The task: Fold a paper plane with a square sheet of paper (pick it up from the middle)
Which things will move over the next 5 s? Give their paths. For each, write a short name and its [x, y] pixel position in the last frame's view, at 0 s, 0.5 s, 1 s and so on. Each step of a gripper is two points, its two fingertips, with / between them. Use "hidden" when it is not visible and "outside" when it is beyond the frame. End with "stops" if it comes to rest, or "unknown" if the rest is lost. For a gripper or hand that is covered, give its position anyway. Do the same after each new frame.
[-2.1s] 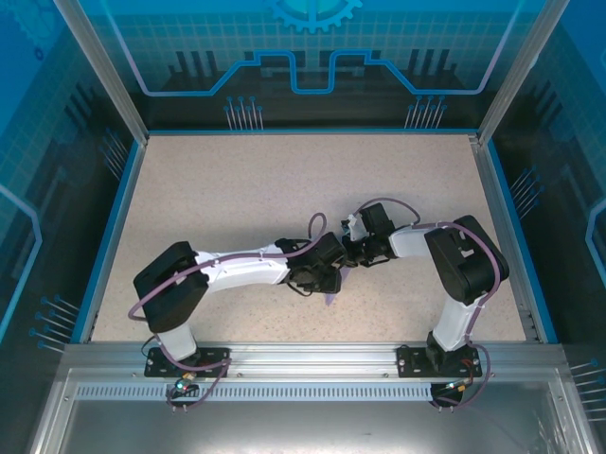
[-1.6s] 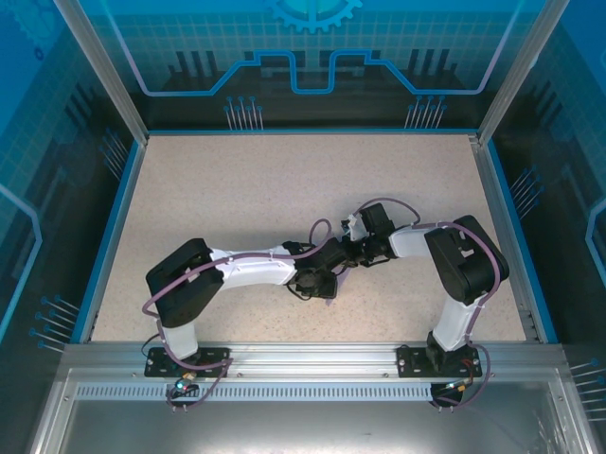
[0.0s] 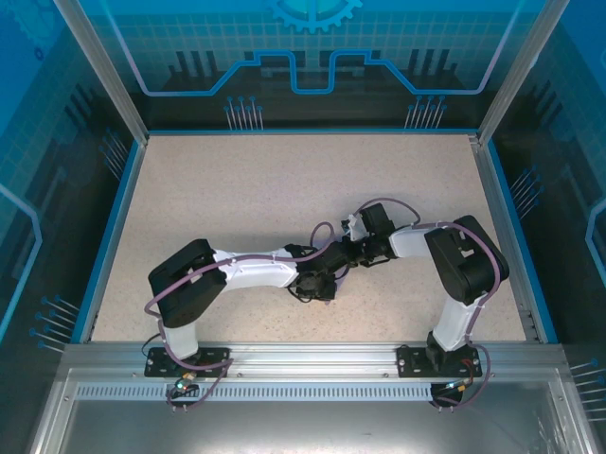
robot's left gripper: [321, 294]/[325, 294] [329, 282]/[332, 283] [328, 284]/[329, 284] [325, 290]/[325, 290] stops
robot's right gripper: [330, 261]/[331, 261] [330, 261]/[331, 261] [330, 261]/[331, 261] [330, 261]/[331, 262] [331, 261]/[333, 262] [339, 265]/[341, 266] [332, 273]/[333, 274] [340, 258]/[342, 258] [344, 242]/[345, 243] [347, 232]/[348, 232] [342, 246]/[343, 246]

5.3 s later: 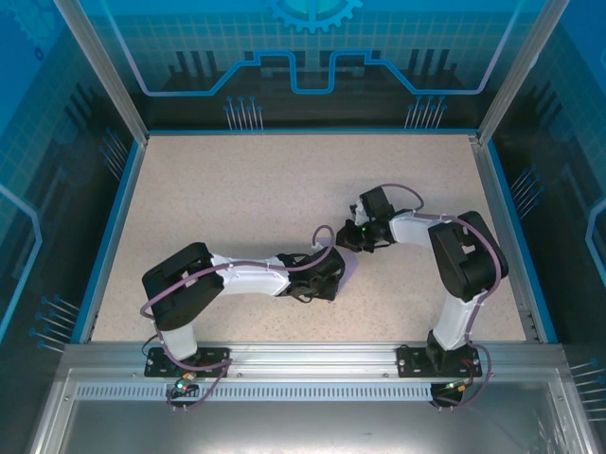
robot's left gripper: [328, 289]/[328, 289] [329, 289]/[329, 289] [329, 289]/[329, 289] [329, 289]/[329, 289] [328, 294]/[328, 294] [328, 293]/[328, 293] [328, 297]/[328, 297] [328, 298]/[328, 298] [326, 300]/[326, 300] [329, 309]/[329, 309] [335, 288]/[335, 288]
robot's right gripper: [337, 244]/[338, 245] [340, 237]/[341, 237] [341, 242]/[342, 242] [333, 265]/[334, 265] stops

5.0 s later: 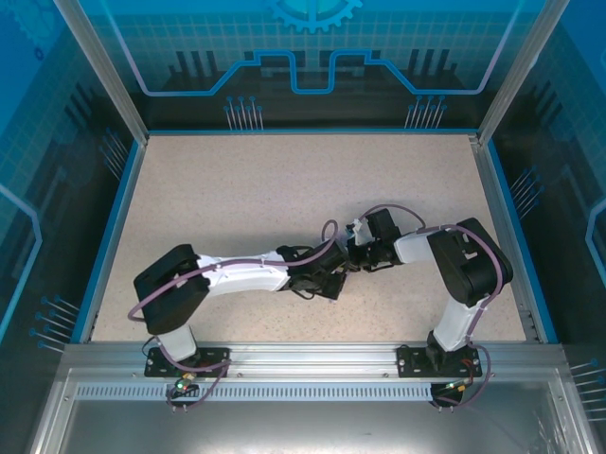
purple folded paper: [333, 263] [333, 263] [334, 263] [335, 263] [337, 263] [339, 262] [341, 262] [340, 261] [334, 245] [330, 227] [330, 219]
robot's left gripper: [335, 288]/[335, 288] [335, 294]/[335, 294] [332, 296]/[332, 296] [331, 302]/[331, 302] [334, 296]/[334, 296] [330, 279]/[331, 279] [330, 279]/[331, 279] [325, 279]/[330, 279] [305, 268]/[324, 266] [306, 256]/[320, 248] [315, 254]/[325, 242]
robot's right gripper: [332, 265]/[332, 265] [332, 265]/[332, 265] [333, 265]/[333, 265] [333, 265]/[333, 265] [337, 264]/[339, 265] [342, 259]/[348, 261] [336, 263]/[344, 266] [332, 268]/[334, 268] [330, 254]/[330, 254] [326, 232]/[326, 232] [325, 224]/[325, 224]

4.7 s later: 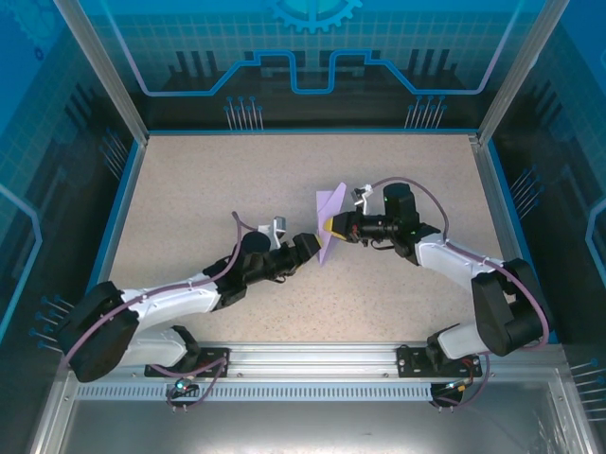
purple folded paper: [329, 220] [330, 218] [331, 219] [327, 215] [318, 213] [319, 236] [323, 253] stops
robot's left gripper: [309, 254]/[322, 243] [319, 249]/[325, 242] [324, 245]/[326, 243] [321, 245]/[321, 245] [303, 233]/[303, 233] [307, 261]/[307, 261] [312, 271]/[315, 278] [319, 272]/[334, 291] [274, 255]/[294, 262] [263, 255]/[283, 252] [269, 258]/[288, 255]
robot's right gripper: [326, 227]/[326, 227] [325, 224]/[325, 224] [326, 226]/[326, 226] [328, 226]/[333, 232] [357, 227]/[369, 236] [371, 224]/[383, 233] [370, 225]/[381, 234] [351, 230]/[361, 236] [325, 249]/[330, 251] [306, 261]/[310, 261] [318, 267]/[321, 267]

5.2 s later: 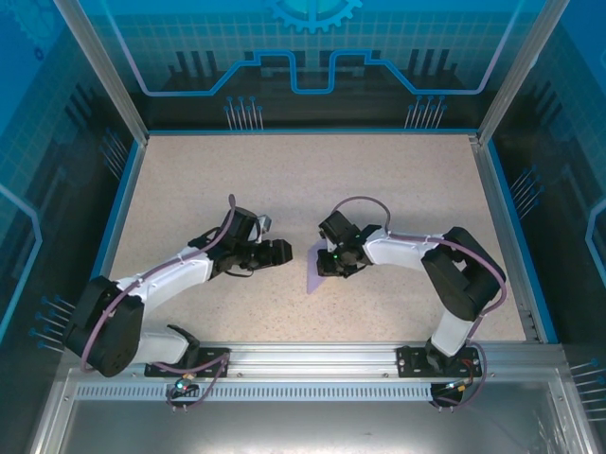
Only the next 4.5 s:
robot's left gripper: [272, 260]/[290, 255] [286, 264]/[301, 259] [304, 267]/[313, 264] [306, 262]/[314, 259] [307, 261]/[316, 258] [307, 262]/[313, 260] [311, 260]/[313, 260] [311, 259]/[317, 258] [306, 262]/[316, 260] [307, 264]/[317, 263]

